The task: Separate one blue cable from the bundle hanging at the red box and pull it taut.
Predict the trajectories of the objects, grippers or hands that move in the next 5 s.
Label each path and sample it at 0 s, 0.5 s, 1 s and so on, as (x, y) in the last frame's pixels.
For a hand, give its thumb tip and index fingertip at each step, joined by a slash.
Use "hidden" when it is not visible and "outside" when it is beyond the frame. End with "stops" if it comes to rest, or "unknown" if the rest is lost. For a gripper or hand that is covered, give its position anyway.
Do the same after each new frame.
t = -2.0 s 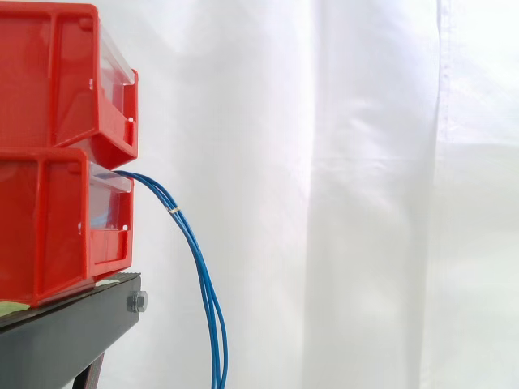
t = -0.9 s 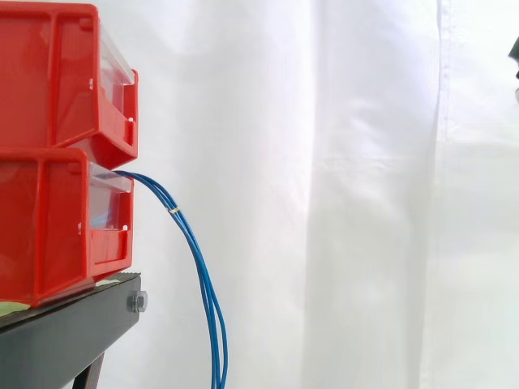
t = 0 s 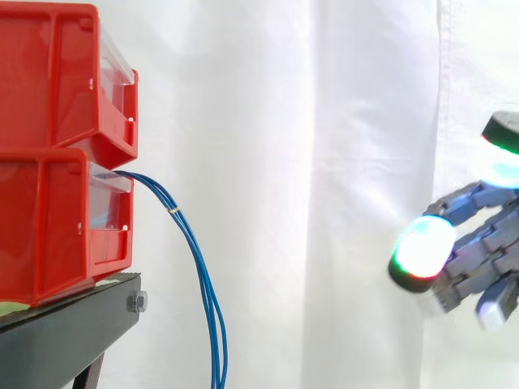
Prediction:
blue cable with yellow tag: (200, 255) (200, 255) (200, 255) (200, 255) (200, 255) (201, 255) (198, 254) (201, 255) (203, 255) (208, 255) (213, 254)
plain blue cable: (197, 259) (197, 259) (197, 259) (197, 259) (198, 259) (199, 258) (195, 256) (198, 257) (200, 259) (205, 259) (208, 257)
plain blue cable: (200, 259) (200, 259) (200, 259) (200, 259) (200, 259) (201, 258) (199, 258) (201, 258) (203, 259) (208, 259) (212, 257)
five-fingered robot hand: (492, 168)/(420, 250) (436, 165)/(355, 241) (312, 229)/(243, 301) (267, 263)/(191, 337) (265, 247)/(178, 325) (257, 193)/(160, 279) (247, 186)/(151, 268) (245, 200)/(157, 278) (243, 215)/(163, 288) (245, 222)/(170, 295) (241, 230)/(177, 300)

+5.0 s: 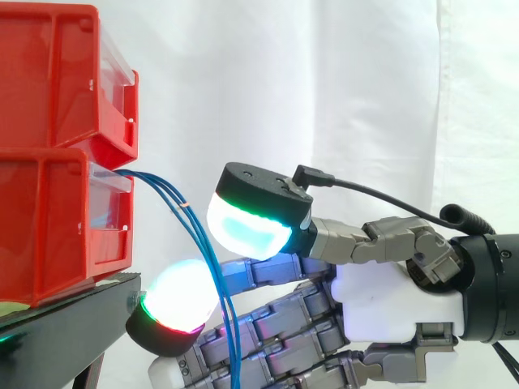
blue cable with yellow tag: (213, 254) (244, 235) (275, 217) (269, 217) (272, 224) (277, 216) (319, 178) (315, 181) (312, 181) (310, 178) (313, 177)
plain blue cable: (208, 257) (237, 235) (265, 212) (265, 210) (268, 221) (272, 209) (294, 165) (299, 172) (302, 176) (302, 173) (307, 172)
plain blue cable: (212, 257) (241, 239) (270, 220) (272, 220) (270, 224) (277, 220) (317, 178) (309, 179) (304, 178) (302, 173) (307, 173)
five-fingered robot hand: (241, 230)/(177, 300) (251, 202)/(205, 266) (261, 173)/(234, 232) (257, 158)/(235, 226) (264, 190)/(241, 240) (266, 170)/(245, 225) (284, 136)/(266, 178) (295, 150)/(273, 186) (302, 153)/(278, 191) (303, 141)/(281, 191) (306, 150)/(287, 191)

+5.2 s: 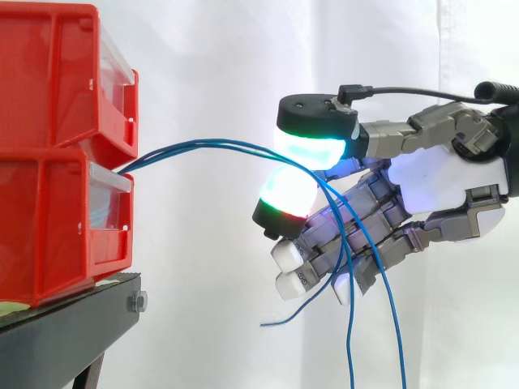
blue cable with yellow tag: (315, 177) (321, 174) (337, 163) (333, 174) (320, 181) (327, 188) (340, 192) (336, 193) (332, 172) (324, 152) (316, 143)
plain blue cable: (308, 172) (264, 223) (238, 240) (234, 238) (230, 239) stops
plain blue cable: (308, 173) (250, 234) (231, 243) (215, 250) (214, 250) stops
five-fingered robot hand: (307, 153)/(289, 190) (334, 169)/(295, 187) (328, 111)/(308, 172) (320, 115)/(295, 185) (316, 128)/(292, 201) (321, 146)/(295, 218) (319, 159)/(295, 232) (322, 166)/(300, 240) (333, 141)/(313, 218) (327, 111)/(308, 188) (325, 104)/(307, 174)

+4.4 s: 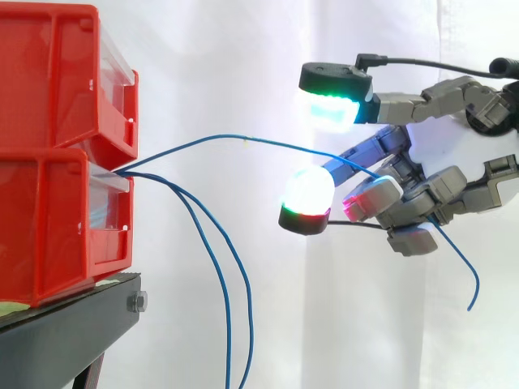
blue cable with yellow tag: (325, 154) (318, 145) (310, 135) (304, 130) (301, 143) (299, 155) (298, 155) (304, 150) (304, 148) (301, 144) (302, 140)
five-fingered robot hand: (327, 112)/(308, 191) (325, 105)/(308, 177) (324, 99)/(307, 162) (323, 97)/(307, 154) (323, 118)/(308, 171) (323, 139)/(310, 187) (323, 141)/(308, 177) (324, 132)/(309, 172) (325, 134)/(311, 171) (327, 133)/(311, 166) (330, 132)/(311, 164)

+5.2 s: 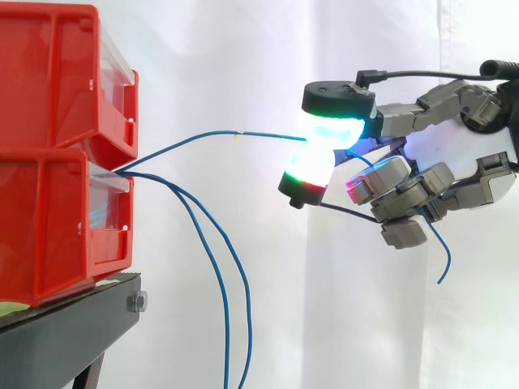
blue cable with yellow tag: (302, 139) (304, 140) (306, 143) (309, 150) (312, 158) (317, 176) (322, 201) (323, 215) stops
five-fingered robot hand: (331, 133)/(311, 164) (327, 128)/(311, 164) (324, 125)/(312, 166) (329, 134)/(316, 173) (333, 144)/(321, 180) (339, 163)/(326, 199) (345, 189)/(332, 227) (349, 203)/(335, 242) (349, 207)/(336, 246) stops

